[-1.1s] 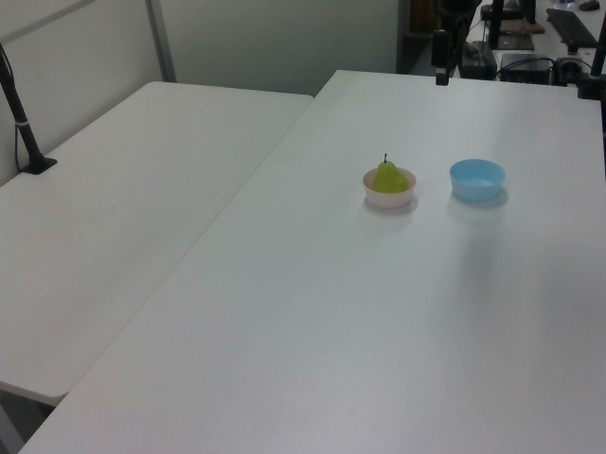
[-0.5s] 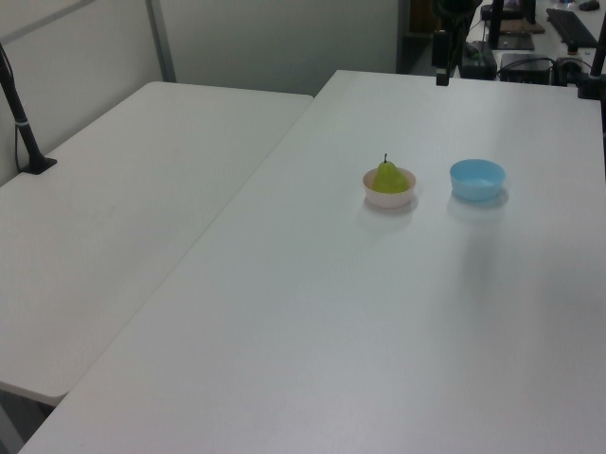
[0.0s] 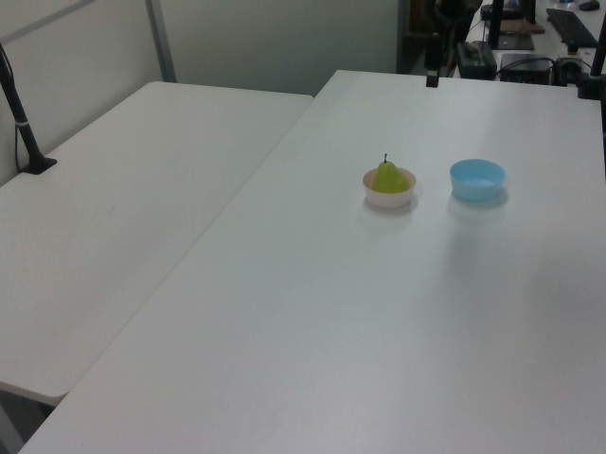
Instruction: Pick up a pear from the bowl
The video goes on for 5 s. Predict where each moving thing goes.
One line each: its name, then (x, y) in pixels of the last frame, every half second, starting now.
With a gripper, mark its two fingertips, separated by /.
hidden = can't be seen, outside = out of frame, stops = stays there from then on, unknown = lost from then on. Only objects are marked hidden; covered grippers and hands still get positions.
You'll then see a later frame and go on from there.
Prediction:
green pear: (389, 181) (389, 181) (389, 181) (389, 181) (389, 181) (389, 180) (389, 169) (391, 139) (402, 115) (412, 117) (410, 135)
gripper: (443, 66)/(433, 86) (417, 93)/(410, 113) (400, 134)/(394, 155) (398, 160)/(394, 179) (397, 171)/(393, 190) (395, 176)/(392, 192) (393, 169)/(390, 184) (396, 133)/(392, 148) (413, 106)/(409, 120) (418, 113)/(414, 126) (417, 131)/(412, 144)

